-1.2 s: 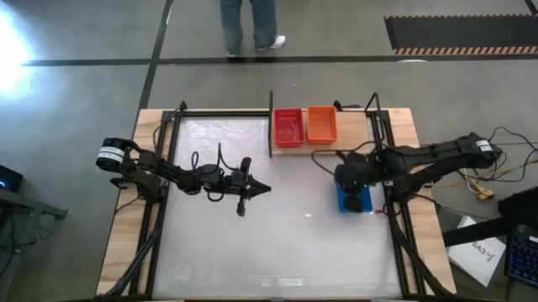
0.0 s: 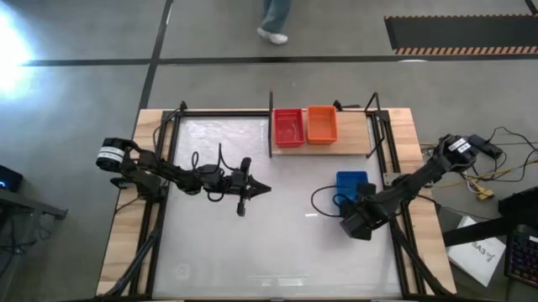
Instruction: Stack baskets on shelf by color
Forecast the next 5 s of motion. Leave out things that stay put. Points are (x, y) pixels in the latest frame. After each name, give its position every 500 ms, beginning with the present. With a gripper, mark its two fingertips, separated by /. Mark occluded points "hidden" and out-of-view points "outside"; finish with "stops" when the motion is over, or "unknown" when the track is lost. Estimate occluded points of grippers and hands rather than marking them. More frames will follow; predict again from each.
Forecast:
blue plastic basket: (354, 192) (353, 194) (340, 171) (347, 131) (354, 127) stops
robot's right gripper: (356, 216)/(357, 208) (355, 214)/(355, 213) (343, 195)/(343, 194) (348, 152)/(348, 152) (357, 143)/(357, 143) (359, 141)/(359, 141) (358, 140)/(358, 140) (356, 139)/(356, 139) (356, 140)/(356, 138) (356, 141)/(357, 136) (360, 136)/(361, 130)

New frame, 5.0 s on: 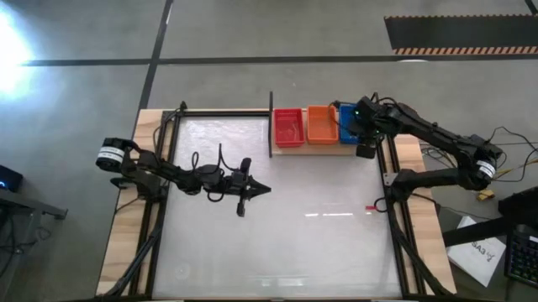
robot's left gripper: (271, 189)/(271, 189) (271, 189)/(271, 189) (255, 179)/(255, 179) (229, 170)/(229, 170) (224, 169)/(224, 169) (215, 163)/(215, 163) (212, 161)/(212, 161) (209, 156)/(209, 156) stops
robot's right gripper: (360, 136)/(361, 130) (344, 135)/(345, 133) (318, 156)/(318, 156) (330, 168)/(330, 168) (339, 170)/(339, 170) (339, 166)/(339, 166) (338, 161)/(338, 161) (336, 165)/(336, 165) stops

